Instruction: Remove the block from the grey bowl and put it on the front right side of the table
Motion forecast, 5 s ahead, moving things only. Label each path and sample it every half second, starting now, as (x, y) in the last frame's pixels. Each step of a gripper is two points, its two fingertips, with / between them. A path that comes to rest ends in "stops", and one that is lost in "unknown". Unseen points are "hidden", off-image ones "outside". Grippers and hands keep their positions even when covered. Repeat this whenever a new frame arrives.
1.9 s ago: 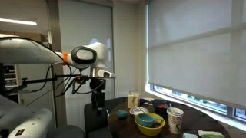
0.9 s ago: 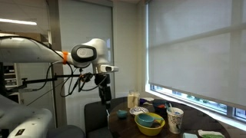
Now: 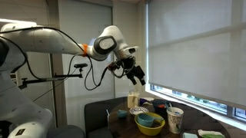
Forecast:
gripper: (144, 84)/(136, 84) (144, 84)/(136, 84) (158, 86)/(147, 86) (164, 90)/(152, 90) (163, 93)/(152, 91) (163, 105)/(155, 101) (164, 108)/(156, 103) (164, 109)/(158, 105) (163, 109)/(159, 106) (161, 110)/(161, 109) (163, 100)/(162, 100)

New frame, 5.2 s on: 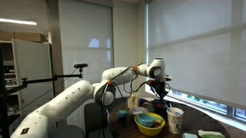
gripper: (162, 99)/(161, 99) (163, 105)/(158, 102) (162, 104)/(156, 101) (161, 106)/(157, 104) (161, 107)/(158, 105) (162, 108)/(158, 104) (162, 107)/(158, 105) (162, 108)/(157, 105) (163, 106)/(159, 103) stops

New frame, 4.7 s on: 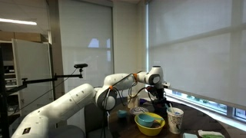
grey bowl: (162, 106) (161, 106) (161, 106) (160, 106) (160, 106) (157, 107) stops
small red object: (161, 106) (160, 106) (160, 106) (160, 106) (159, 106) hidden (156, 108) stops
gripper: (163, 106)/(160, 103) (162, 106)/(159, 103) (161, 107)/(158, 104) (159, 107)/(159, 107) (160, 106)/(160, 106) (156, 112)/(156, 112) (159, 108)/(158, 107) (164, 105)/(159, 103) (164, 107)/(158, 105) (164, 109)/(159, 107) (164, 109)/(159, 107)

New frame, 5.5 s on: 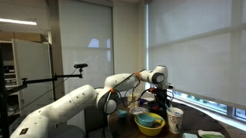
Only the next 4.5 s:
wooden block: hidden hidden (168, 95) (181, 91) (195, 97) (192, 105) (195, 116) (206, 130) hidden hidden
gripper: (164, 109)/(161, 108) (163, 106)/(160, 104) (166, 96)/(163, 95) (182, 90)/(179, 88) (198, 95)/(196, 93) (190, 105)/(191, 104) (189, 106)/(190, 105) (207, 124)/(205, 120) outside/(206, 135) (203, 136)/(203, 135)

